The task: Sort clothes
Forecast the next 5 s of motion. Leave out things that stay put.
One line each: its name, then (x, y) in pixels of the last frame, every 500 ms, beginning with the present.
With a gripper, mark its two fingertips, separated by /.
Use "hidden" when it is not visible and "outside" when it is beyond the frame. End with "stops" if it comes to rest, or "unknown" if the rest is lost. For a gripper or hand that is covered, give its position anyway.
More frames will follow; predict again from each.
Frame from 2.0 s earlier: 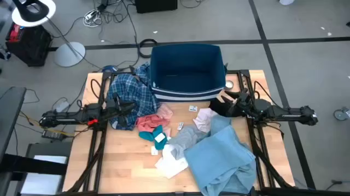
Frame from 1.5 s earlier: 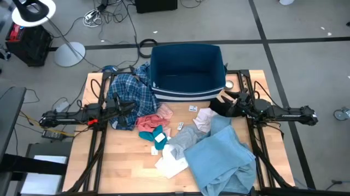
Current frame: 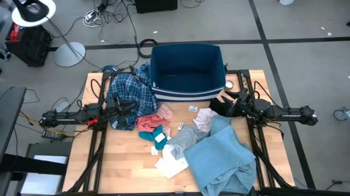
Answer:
robot's right gripper: (221, 96)/(224, 91) (221, 96)/(224, 91) (221, 96)/(224, 91) (221, 96)/(224, 91) (221, 96)/(224, 92) (223, 93)/(226, 88) (234, 89)/(236, 85) (239, 106)/(241, 104) (234, 110)/(238, 107) (230, 111)/(235, 107) (229, 112)/(230, 112)

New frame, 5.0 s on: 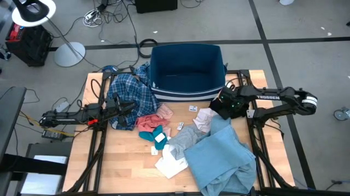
black cloth: (227, 108) (227, 107) (226, 88) (225, 69) (191, 72) (185, 81) (184, 84) stops
robot's right gripper: (229, 112)/(230, 112) (236, 107)/(236, 107) (243, 84)/(243, 84) (228, 55)/(228, 55) (200, 62)/(200, 62) (189, 77)/(189, 77) (182, 86)/(183, 86) (180, 86)/(182, 85) (188, 68)/(192, 65) (206, 67)/(212, 63) (211, 91)/(217, 84)

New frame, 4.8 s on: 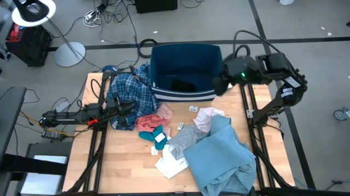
light blue jeans: (222, 160) (222, 160) (222, 160) (222, 160) (222, 160) (222, 158) (224, 156) (225, 154) (220, 142) (213, 128) (206, 106)
pale pink garment: (208, 119) (208, 119) (208, 119) (208, 119) (208, 119) (208, 119) (207, 117) (206, 116) (203, 116) (199, 116) (198, 116)
robot's right gripper: (211, 81)/(218, 75) (213, 105)/(218, 98) (228, 126)/(233, 119) (225, 140)/(229, 131) (222, 143)/(227, 130) (217, 146)/(221, 140) (218, 144)/(219, 143) (221, 131)/(222, 130) (220, 121)/(221, 120) (218, 106)/(218, 105) (217, 81)/(217, 80)

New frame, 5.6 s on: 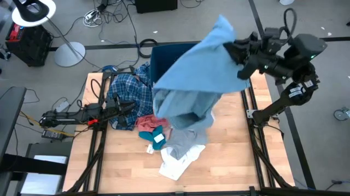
light blue jeans: (199, 78) (211, 52) (219, 41) (204, 42) (192, 55) (192, 70) (187, 79) (185, 83) stops
robot's right gripper: (222, 40)/(223, 39) outside outside outside outside (208, 53)/(209, 53) (186, 73)/(187, 73) (177, 91)/(178, 90) (177, 91)/(179, 91) (180, 76)/(186, 74) (191, 72)/(197, 67)

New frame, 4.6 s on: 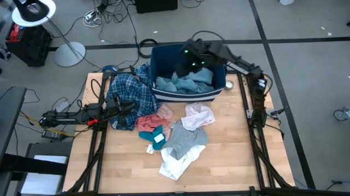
robot's left gripper: (135, 102)/(136, 105) (135, 102)/(136, 105) (135, 102)/(136, 105) (135, 102)/(136, 105) (135, 102)/(136, 105) (135, 102)/(136, 106) (134, 103)/(134, 106) (131, 106)/(131, 109) (137, 110)/(137, 114) (137, 116)/(138, 120) (136, 115)/(137, 119)
robot's right gripper: (182, 74)/(189, 72) (192, 76)/(198, 70) (208, 102)/(211, 93) (207, 123)/(208, 114) (203, 130)/(205, 124) (197, 127)/(201, 122) (196, 119)/(200, 114) (199, 117)/(204, 113) (199, 121)/(203, 117) (200, 123)/(204, 119) (202, 123)/(202, 122)

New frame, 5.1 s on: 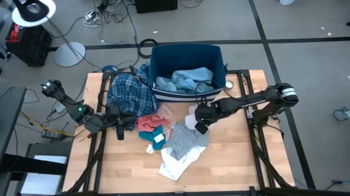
pale pink garment: (198, 118) (197, 111) (183, 77) (184, 58) (182, 75) stops
robot's left gripper: (136, 115)/(137, 118) (135, 111)/(136, 115) (132, 108)/(133, 112) (130, 107)/(131, 111) (127, 105)/(128, 109) (127, 105)/(128, 109) (127, 102)/(128, 106) (128, 107)/(129, 111) (129, 113)/(129, 117) stops
robot's right gripper: (204, 121)/(204, 121) (199, 103)/(200, 103) (186, 62)/(186, 62) (185, 48)/(185, 48) (177, 73)/(178, 73) (175, 84)/(180, 82) (181, 67)/(187, 65) (193, 73)/(198, 68) (191, 106)/(195, 99) (190, 126)/(193, 120) (190, 135)/(193, 130)

